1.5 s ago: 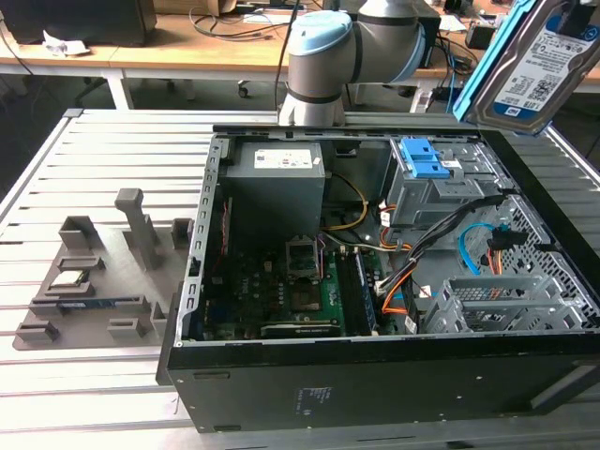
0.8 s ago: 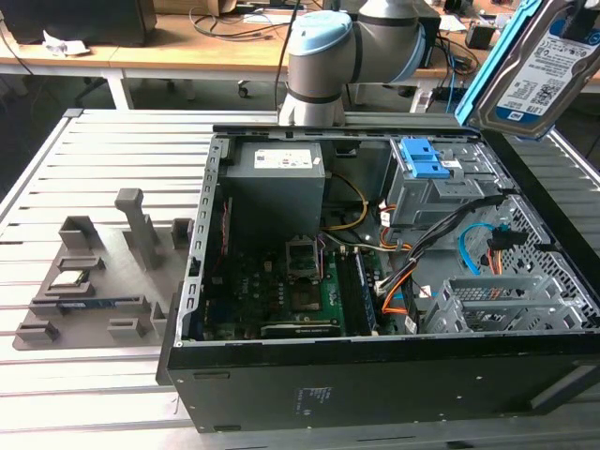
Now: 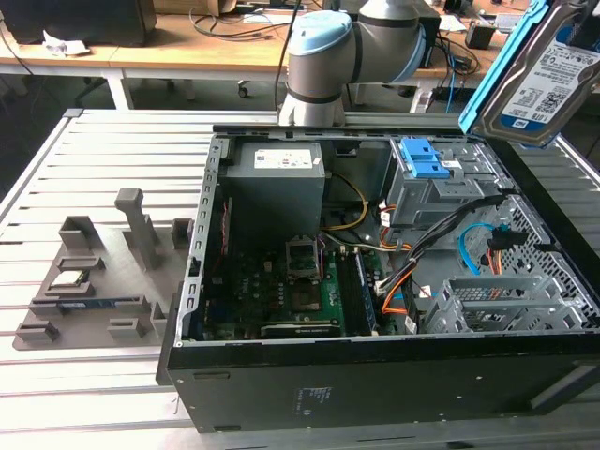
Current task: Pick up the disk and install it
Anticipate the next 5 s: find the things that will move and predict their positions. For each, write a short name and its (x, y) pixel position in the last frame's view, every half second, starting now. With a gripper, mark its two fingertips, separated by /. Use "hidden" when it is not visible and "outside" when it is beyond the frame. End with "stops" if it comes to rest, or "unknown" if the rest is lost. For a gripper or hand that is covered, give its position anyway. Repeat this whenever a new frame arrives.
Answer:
hard disk in blue caddy: (543, 74) (550, 85) (557, 95) (563, 108) (569, 123) (575, 139) (581, 155) (587, 176) (590, 197) (593, 217) (594, 241)
gripper: (548, 39)/(563, 52) (557, 48)/(572, 61) (570, 60)/(587, 75) (581, 70)/(598, 85) (593, 81)/outside outside outside outside outside outside outside

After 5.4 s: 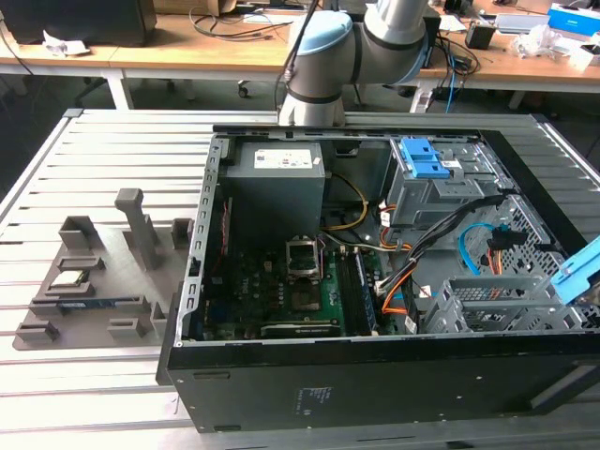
hard disk in blue caddy: (595, 263) (596, 299) (598, 338) (598, 340) (598, 321) (596, 287) (594, 248) (592, 218) (589, 207) (586, 208) (583, 212)

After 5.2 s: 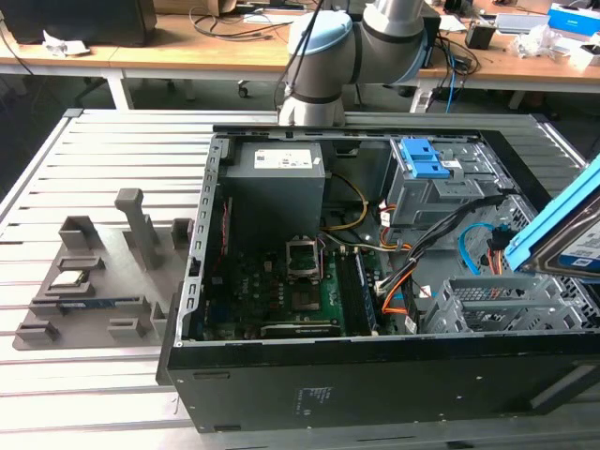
hard disk in blue caddy: (582, 214) (578, 213) (576, 211) (577, 210) (578, 211) (579, 213) (578, 213) (577, 214) (577, 214) (569, 214) (557, 216)
gripper: outside outside outside outside outside outside (596, 183)/outside (591, 185)/outside (591, 185)/outside (591, 185)/outside (568, 187)/(583, 208)

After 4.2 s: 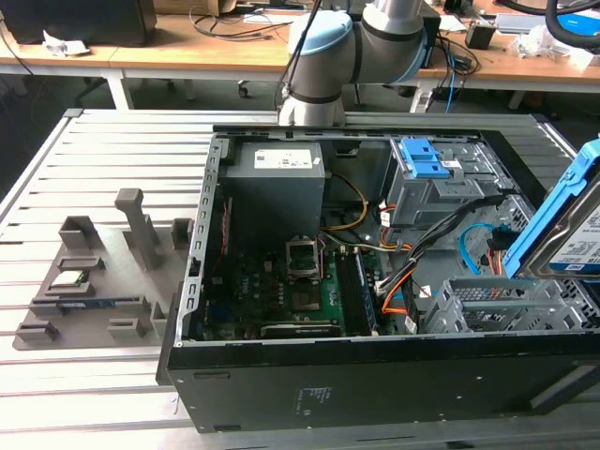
hard disk in blue caddy: (577, 214) (565, 215) (553, 216) (541, 217) (538, 219) (539, 220) (540, 220) (540, 224) (538, 229) (534, 236) (530, 243)
gripper: (591, 185)/outside (583, 185)/(598, 206) (557, 188)/(572, 209) (555, 191)/(569, 213) (555, 193)/(570, 215) (555, 193)/(570, 215) (554, 193)/(571, 215) (554, 197)/(571, 219) (553, 200)/(569, 222) (550, 207)/(566, 229) (546, 213)/(561, 234)

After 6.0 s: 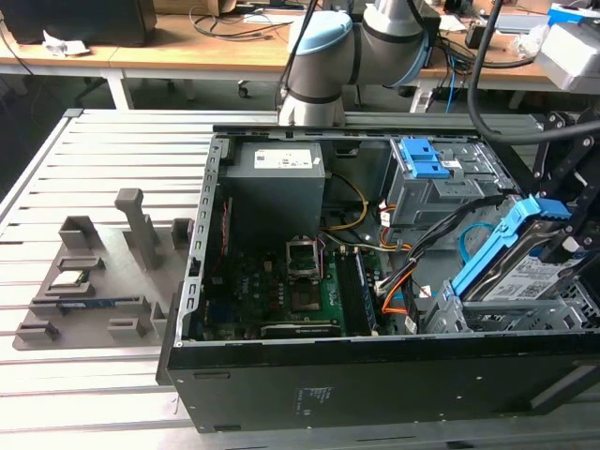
hard disk in blue caddy: (518, 259) (513, 262) (507, 266) (504, 269) (498, 288) (493, 307) stops
gripper: (531, 233)/(545, 254) (522, 237)/(535, 258) (511, 240)/(524, 261) (509, 243)/(521, 264) (507, 240)/(524, 268) (512, 249)/(518, 260) (515, 254)/(515, 255) (517, 250)/(517, 251) (534, 236)/(534, 237) (529, 227)/(529, 227) (525, 228)/(525, 228)

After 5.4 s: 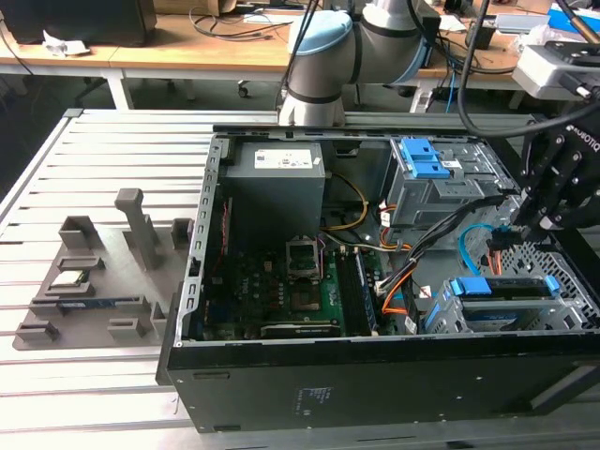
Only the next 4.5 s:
black power connector with orange wires: (505, 240) (505, 240) (505, 240) (502, 241) (505, 245) (511, 252) (517, 259) (524, 266) stops
gripper: (522, 224)/(528, 233) (514, 221)/(523, 233) (510, 229)/(518, 241) (512, 233)/(515, 237) (514, 235)/(517, 239) (525, 254)/(528, 259) (527, 265)/(530, 270) (526, 267)/(530, 272) stops

